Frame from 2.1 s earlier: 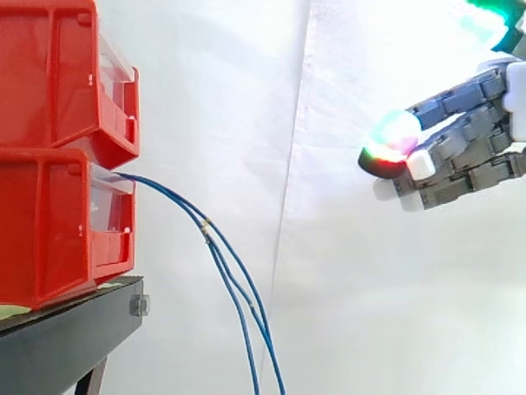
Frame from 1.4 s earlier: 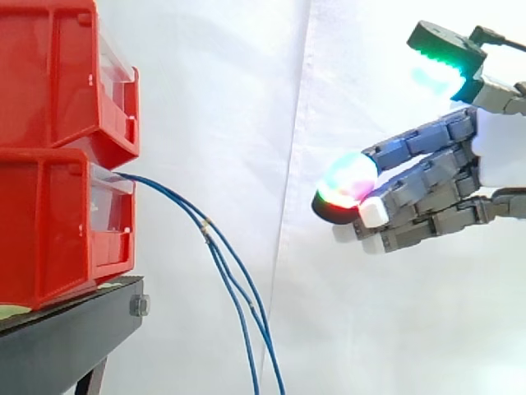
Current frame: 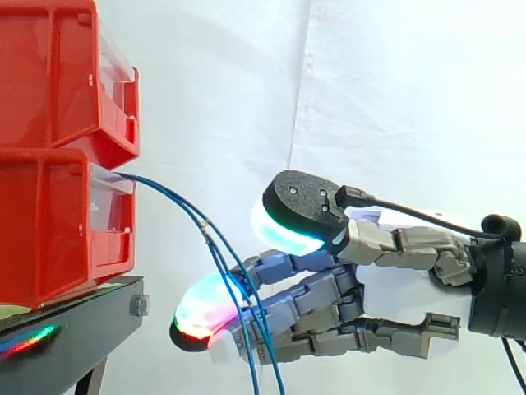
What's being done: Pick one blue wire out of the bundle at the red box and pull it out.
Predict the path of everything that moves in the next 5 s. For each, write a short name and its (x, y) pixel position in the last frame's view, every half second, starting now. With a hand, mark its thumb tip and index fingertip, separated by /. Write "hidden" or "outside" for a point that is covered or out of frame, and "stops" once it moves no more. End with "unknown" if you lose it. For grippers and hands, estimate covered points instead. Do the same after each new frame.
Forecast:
bundle of blue wires: (220, 253) (220, 253) (221, 253) (224, 253) (236, 253) (246, 250) (257, 247) (263, 240) (280, 222) (292, 214) (301, 224)
five-fingered robot hand: (263, 221)/(187, 315) (249, 222)/(171, 310) (243, 216)/(165, 297) (233, 225)/(166, 290) (223, 205)/(163, 265) (217, 197)/(165, 250) (215, 196)/(173, 243) (217, 190)/(183, 233) (219, 166)/(189, 206) (251, 170)/(222, 202) (270, 195)/(233, 216)

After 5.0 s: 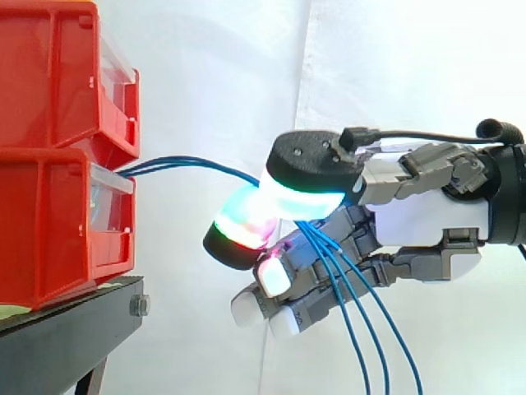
bundle of blue wires: (301, 224) (301, 225) (312, 215) (319, 208) (331, 197) (332, 193) (334, 188) (331, 192) (334, 191) (326, 193) (332, 192)
five-fingered robot hand: (270, 195)/(233, 216) (260, 167)/(235, 221) (256, 158)/(239, 202) (264, 153)/(250, 195) (268, 135)/(257, 178) (269, 128)/(255, 170) (270, 120)/(252, 163) (274, 130)/(259, 168) (277, 131)/(257, 171) (282, 145)/(252, 175) (284, 131)/(246, 175)

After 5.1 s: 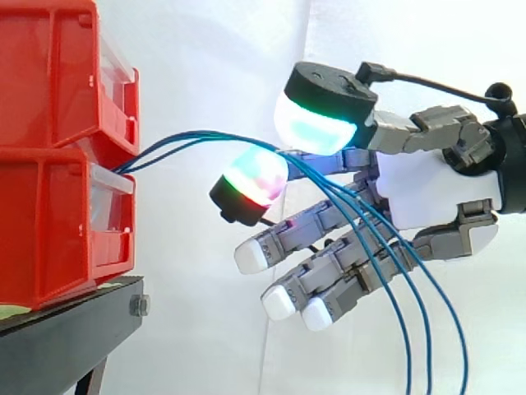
bundle of blue wires: (334, 192) (330, 193) (337, 192) (346, 187) (348, 186) (348, 184) (348, 180) (343, 184) stops
five-fingered robot hand: (284, 126)/(245, 174) (278, 139)/(257, 178) (274, 130)/(265, 178) (271, 117)/(270, 173) (272, 127)/(271, 173) (274, 124)/(267, 167) (280, 111)/(264, 157) (281, 113)/(257, 162) (286, 129)/(257, 163) (284, 131)/(261, 162) (278, 114)/(261, 166)

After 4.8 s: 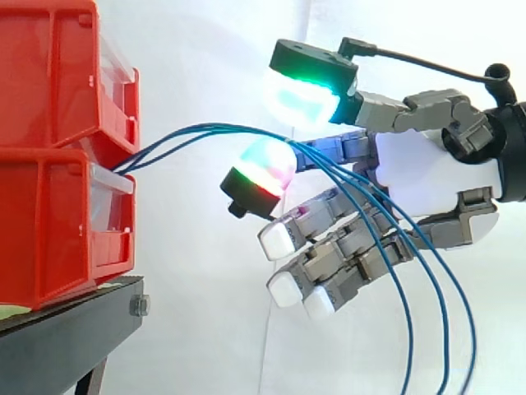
bundle of blue wires: (344, 181) (343, 185) (340, 184) (347, 181) (344, 181) (349, 181) (358, 180) (357, 175) (352, 171) (358, 179) (356, 181)
five-fingered robot hand: (274, 101)/(257, 163) (284, 134)/(265, 171) (301, 159)/(257, 164) (269, 118)/(264, 164) (273, 117)/(263, 163) (288, 119)/(273, 162) (309, 123)/(290, 163) (326, 138)/(299, 162) (325, 141)/(293, 163) (315, 123)/(290, 167) (314, 133)/(295, 169)

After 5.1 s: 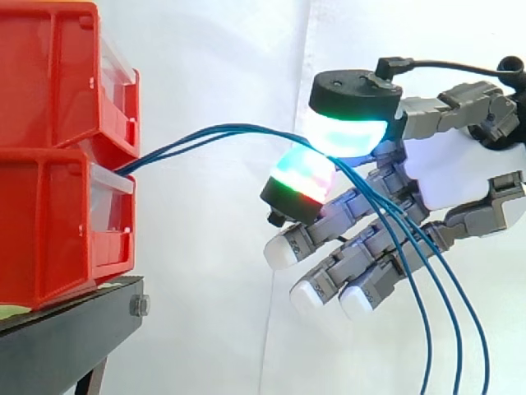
bundle of blue wires: (356, 181) (364, 165) (390, 158) (390, 129) (381, 130) (381, 127) (387, 123) (389, 125) (394, 128) (393, 128) (383, 125)
five-fingered robot hand: (314, 135)/(296, 170) (331, 132)/(307, 153) (339, 103)/(330, 152) (333, 85)/(325, 126) (347, 95)/(322, 126) (352, 95)/(322, 124) (347, 84)/(324, 121) (342, 85)/(326, 123) (335, 85)/(332, 127) (334, 86)/(330, 128) (338, 82)/(322, 119)

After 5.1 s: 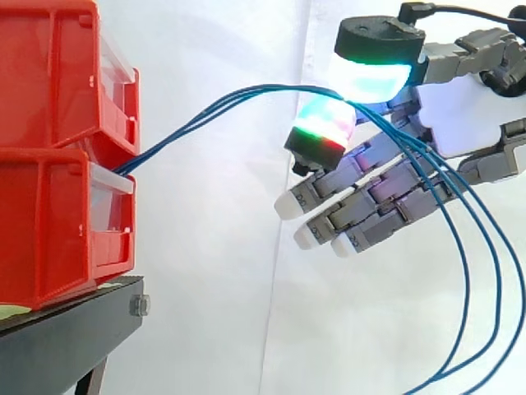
bundle of blue wires: (381, 124) (382, 126) (385, 126) (387, 129) (387, 127) (382, 125) (382, 125) (382, 125) (383, 125) (384, 116) (381, 113)
five-fingered robot hand: (339, 81)/(321, 118) (340, 85)/(328, 121) (340, 84)/(332, 122) (342, 87)/(334, 126) (345, 85)/(332, 123) (344, 84)/(329, 118) (343, 83)/(329, 117) (343, 83)/(330, 116) (343, 82)/(331, 115) (342, 73)/(331, 109) (341, 71)/(330, 105)

